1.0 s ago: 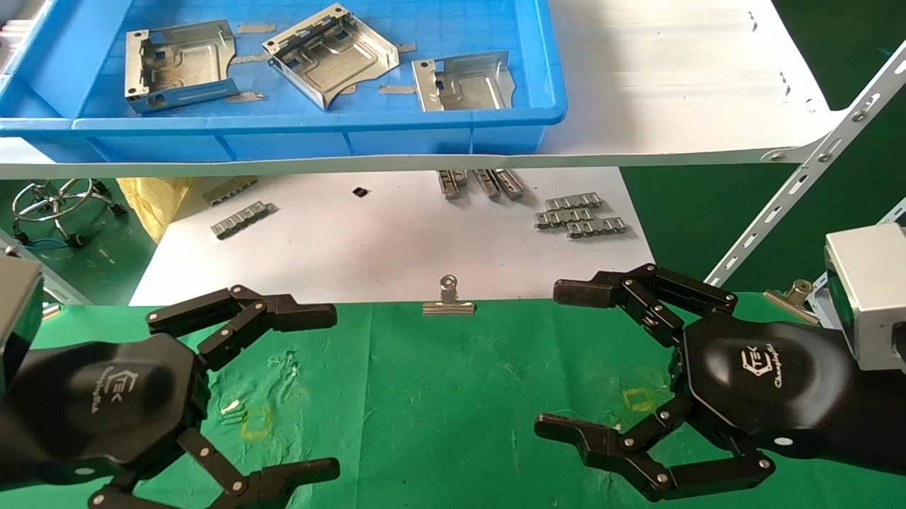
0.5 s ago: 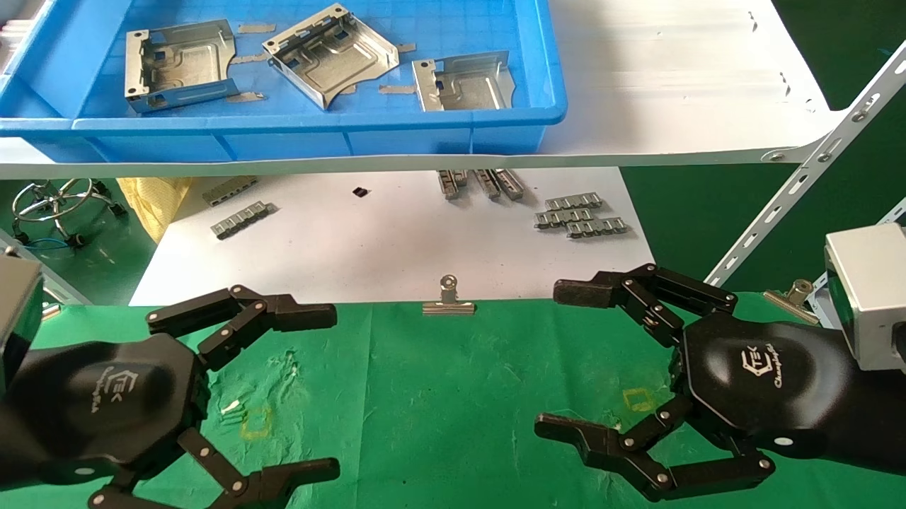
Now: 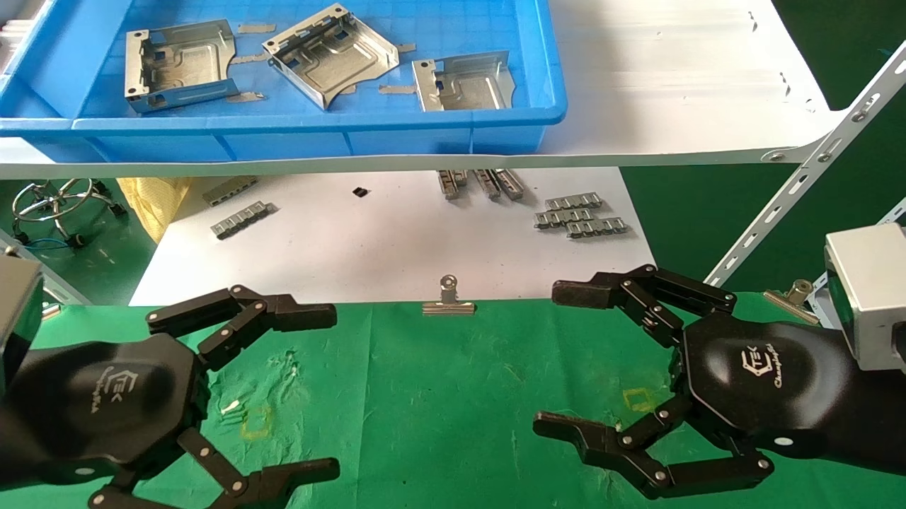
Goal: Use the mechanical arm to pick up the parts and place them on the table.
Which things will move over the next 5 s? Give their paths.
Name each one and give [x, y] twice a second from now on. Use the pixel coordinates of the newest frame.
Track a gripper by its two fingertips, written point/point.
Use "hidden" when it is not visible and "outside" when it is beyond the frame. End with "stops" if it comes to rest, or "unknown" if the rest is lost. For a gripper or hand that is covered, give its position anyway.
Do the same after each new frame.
silver metal bracket: [331, 57] [331, 57] [331, 57] [331, 57] [331, 57] [331, 57] [340, 52] [360, 41] [381, 30] [371, 125] [309, 317]
left gripper: [335, 315]/[338, 468] [335, 315]/[338, 468] [335, 315]/[338, 468] [324, 194]/[340, 321] [311, 126]/[340, 218] [297, 59]/[340, 114] [294, 16]/[340, 45] [309, 9]/[342, 28] [323, 3]/[343, 10] [345, 71]/[351, 86] [315, 250]/[312, 277]
right gripper: [553, 291]/[535, 423] [541, 303]/[524, 404] [525, 327]/[517, 369] [522, 342]/[521, 351] [522, 342]/[521, 351] [522, 342]/[521, 351] [523, 341]/[521, 352] [523, 338]/[520, 356] [524, 335]/[519, 359] [530, 321]/[520, 377] [545, 300]/[528, 408]

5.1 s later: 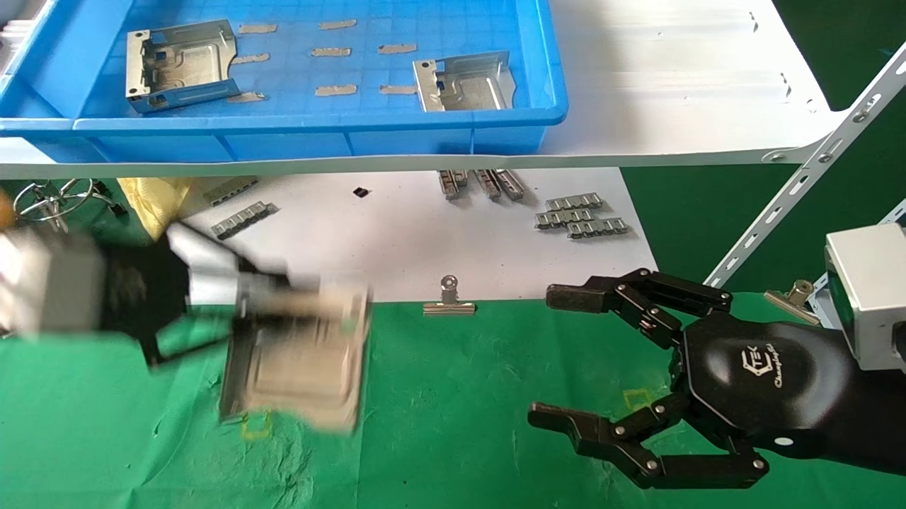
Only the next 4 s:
silver metal bracket: [297, 355] [247, 408] [256, 414] stops
left gripper: [309, 286]/[304, 315] [265, 355]/[260, 375] [270, 353]/[269, 382] [270, 324]/[277, 372] [269, 295]/[285, 362] [285, 277]/[304, 358] [305, 277]/[321, 372] [320, 283]/[333, 397] [336, 317]/[339, 473]

